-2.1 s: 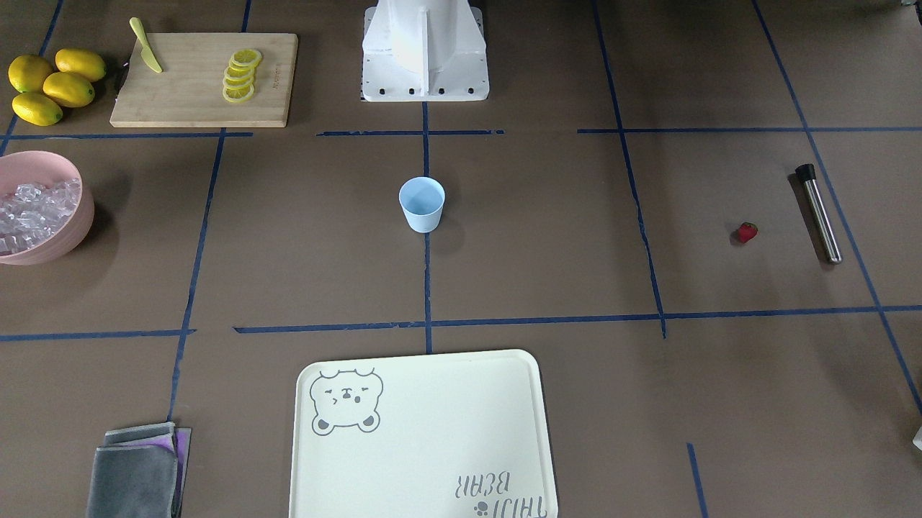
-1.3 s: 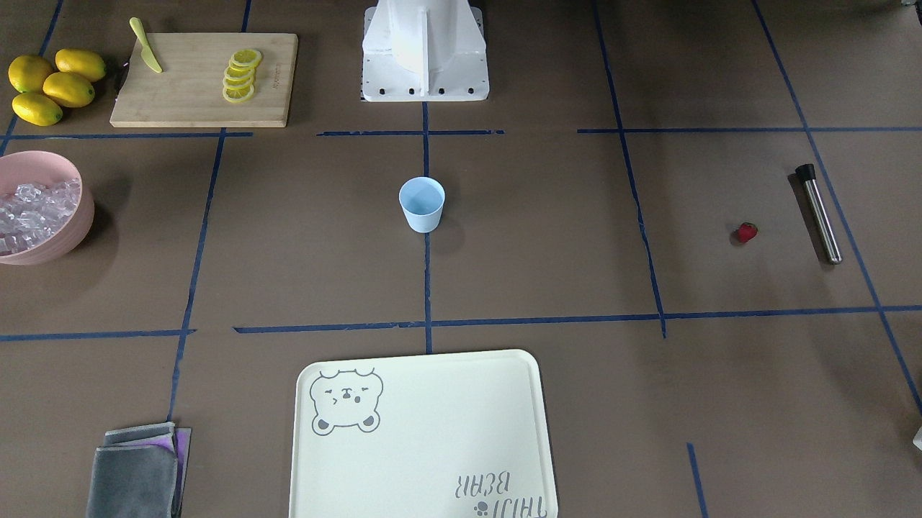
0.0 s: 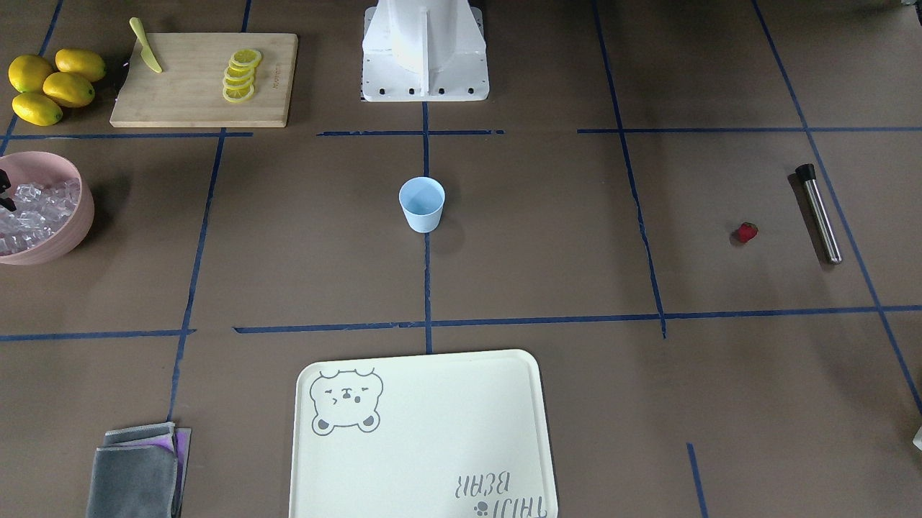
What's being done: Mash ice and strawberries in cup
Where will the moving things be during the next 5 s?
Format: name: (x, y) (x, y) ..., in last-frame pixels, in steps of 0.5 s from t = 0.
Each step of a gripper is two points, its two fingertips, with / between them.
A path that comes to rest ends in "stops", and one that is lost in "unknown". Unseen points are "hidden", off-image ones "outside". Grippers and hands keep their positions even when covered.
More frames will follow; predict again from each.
clear ice cube: hidden hidden hidden hidden hidden hidden (14, 234) (42, 248) (213, 227) (347, 209) (379, 204)
robot's right gripper: (14, 207)/outside (38, 205)/outside (49, 206)/(1, 231) (51, 206)/(7, 230) (44, 213)/(21, 226) (37, 218)/(19, 228) (12, 226)/outside (67, 242)/(43, 249) (223, 230)/(201, 235) (377, 202)/(356, 205) (418, 201)/(399, 203)

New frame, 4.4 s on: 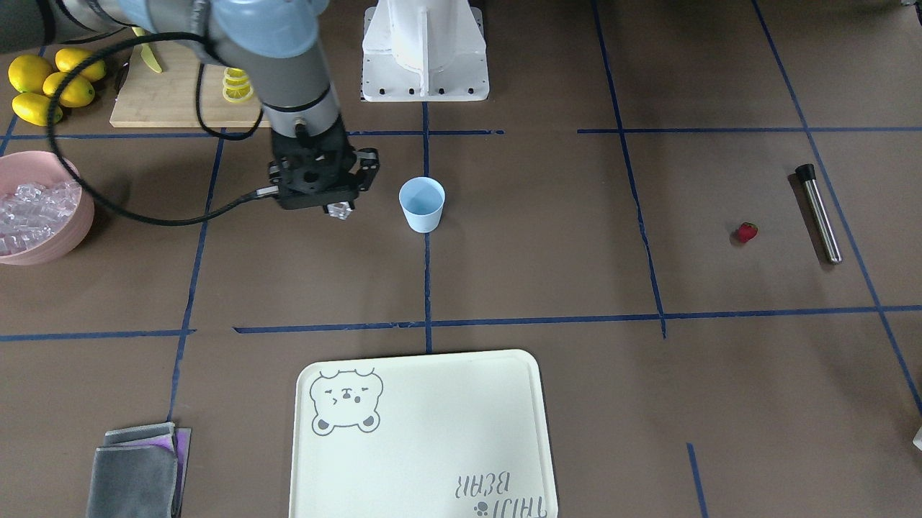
clear ice cube: (339, 210) (370, 206) (402, 201) (419, 199) hidden hidden hidden hidden hidden hidden hidden
robot's right gripper: (344, 206)/(323, 209) (414, 201)/(396, 204) (422, 195)/(404, 198) (429, 189)/(408, 192) (440, 186)/(389, 193) (373, 226)/(313, 235) (226, 255)/(159, 270) (92, 257)/(20, 274) outside outside outside

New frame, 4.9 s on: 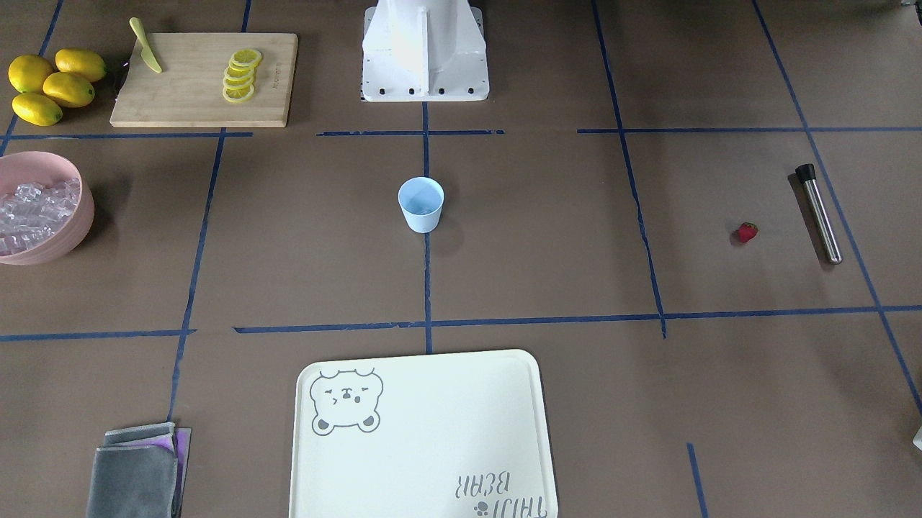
clear ice cube: (26, 194) (26, 194) (26, 194) (26, 194) (26, 194) (26, 194) (21, 190) (16, 186) (77, 193) (140, 201) (204, 209)
robot's right gripper: outside outside (19, 187)/outside (47, 182)/outside (53, 185)/(1, 188) (56, 185)/(12, 188) (44, 186)/(28, 187) (32, 179)/(17, 181) (38, 191)/(23, 193) (104, 211)/(87, 214) (214, 204)/(197, 206)

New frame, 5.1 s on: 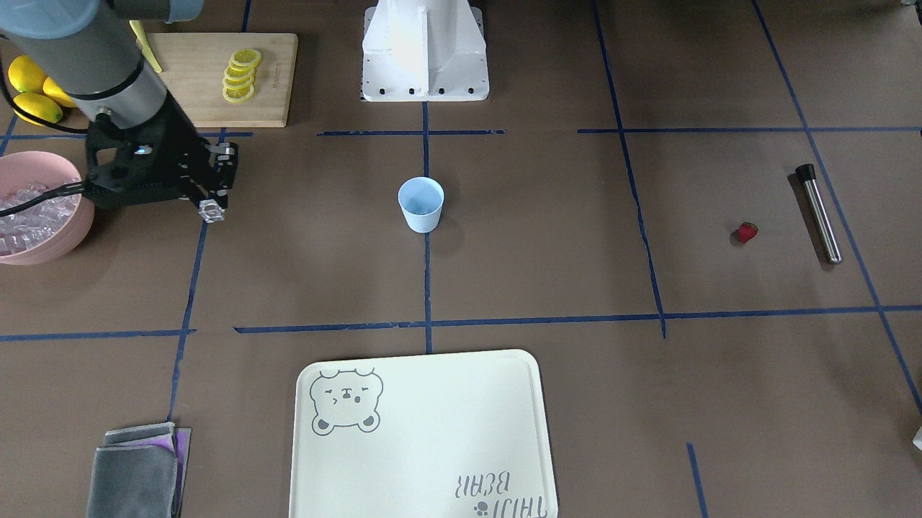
clear ice cube: (212, 210) (261, 207) (310, 203) (339, 201) (343, 200) (345, 199) (351, 199) (361, 198) (380, 196) (406, 193) hidden
robot's right gripper: (227, 203)/(210, 205) (307, 195)/(290, 196) (339, 192)/(323, 194) (348, 195)/(332, 196) (353, 193)/(338, 194) (356, 192)/(340, 193) (359, 192)/(343, 193) (368, 192)/(352, 193) (392, 194)/(376, 195) (414, 189)/(400, 190) (427, 184)/(414, 184)

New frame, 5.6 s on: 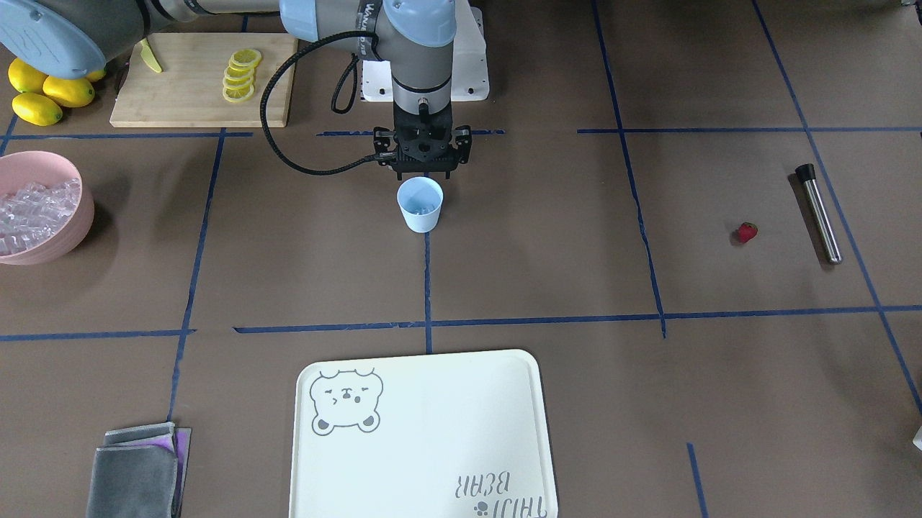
robot's right gripper: (445, 176)/(404, 177) (422, 199)/(365, 200) (308, 224)/(244, 230) (157, 210)/(87, 223) (51, 195)/outside (1, 184)/outside outside outside outside outside outside

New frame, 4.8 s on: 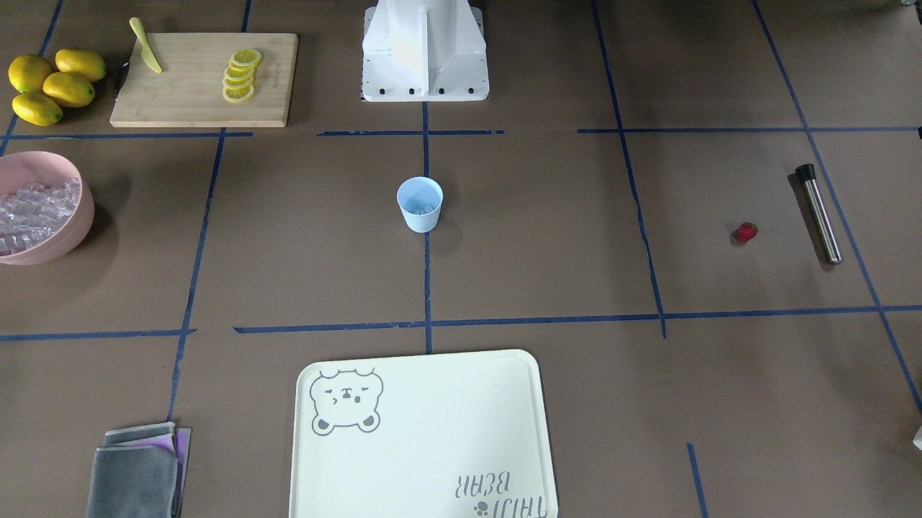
clear ice cube: hidden hidden hidden hidden hidden (1, 220) (25, 224) (50, 228) (88, 235) (142, 235) (204, 228)
robot's right gripper: outside outside (18, 209)/outside (20, 212)/outside (21, 212)/outside (17, 211)/outside (19, 208)/(2, 210) (57, 221)/(40, 224) (106, 233)/(88, 237) (151, 231)/(133, 236) (236, 220)/(217, 224)

